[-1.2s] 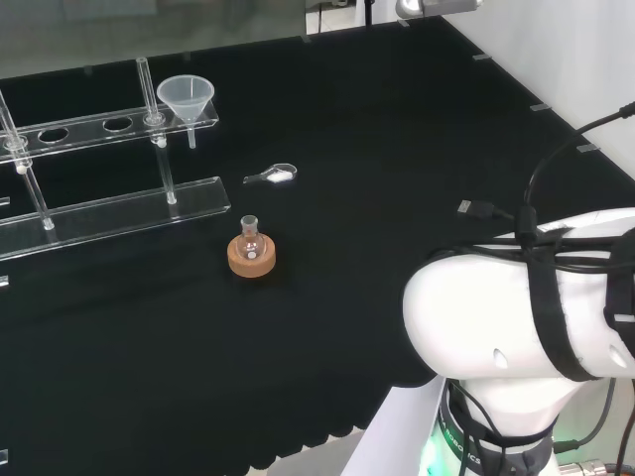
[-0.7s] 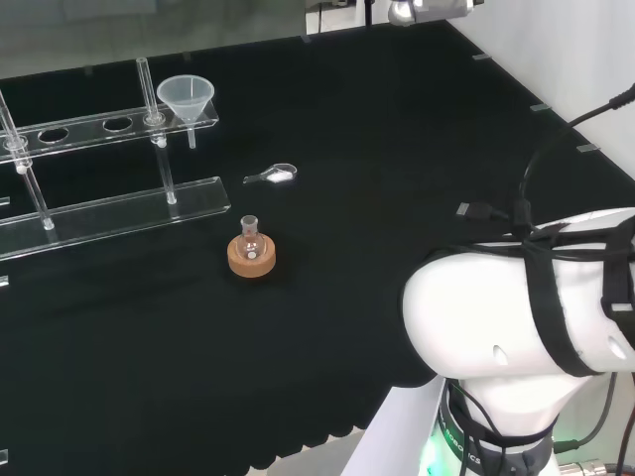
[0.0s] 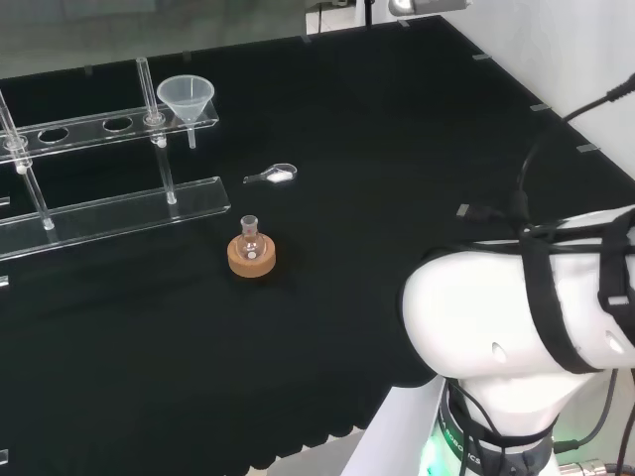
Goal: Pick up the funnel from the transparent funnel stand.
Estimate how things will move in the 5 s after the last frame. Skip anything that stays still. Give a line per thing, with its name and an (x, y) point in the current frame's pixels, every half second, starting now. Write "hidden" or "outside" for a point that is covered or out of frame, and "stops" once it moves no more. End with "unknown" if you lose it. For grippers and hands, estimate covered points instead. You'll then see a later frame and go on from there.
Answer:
robot's hand: outside outside outside (234, 10) (200, 40) (182, 58) (174, 73) (174, 82) (174, 90) (174, 93) (176, 95)

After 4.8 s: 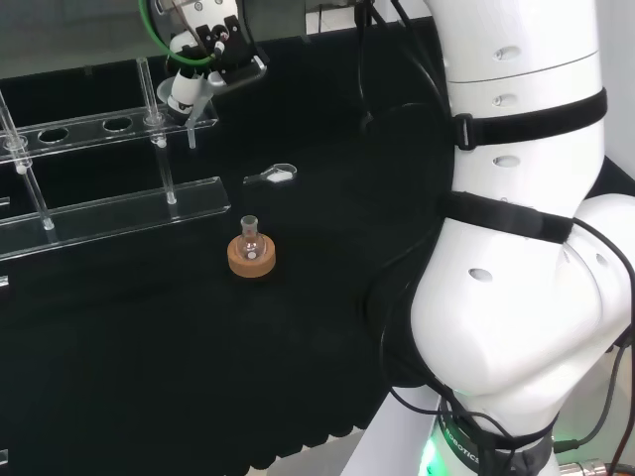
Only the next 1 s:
translucent plastic funnel: (187, 105) (187, 107) (180, 83)
robot's hand: (175, 94) (178, 96) (181, 73)

